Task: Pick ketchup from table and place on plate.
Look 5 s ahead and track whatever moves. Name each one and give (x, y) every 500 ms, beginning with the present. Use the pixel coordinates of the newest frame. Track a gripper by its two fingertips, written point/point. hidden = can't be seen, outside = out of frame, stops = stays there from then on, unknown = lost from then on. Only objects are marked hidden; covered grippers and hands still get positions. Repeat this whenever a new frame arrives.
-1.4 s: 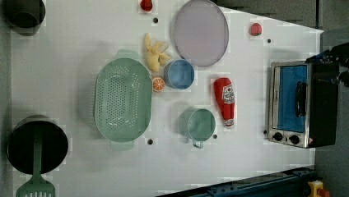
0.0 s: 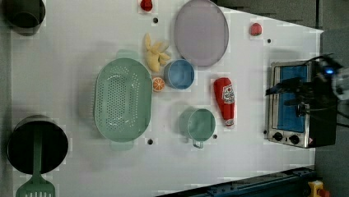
red ketchup bottle: (225, 100) (225, 100) (225, 100) (224, 100) (229, 95) (242, 101) (272, 91) (275, 67) (256, 49) (230, 37) (219, 36)
black robot gripper: (267, 93)/(285, 103) (247, 97)/(265, 103) (228, 101)/(246, 102) (213, 106)/(231, 104) (219, 100)/(235, 100) (232, 106)/(248, 106) (259, 97)/(277, 98) (259, 73)/(278, 74) (240, 55)/(259, 54) (217, 42)/(234, 41) (207, 39)/(224, 38)

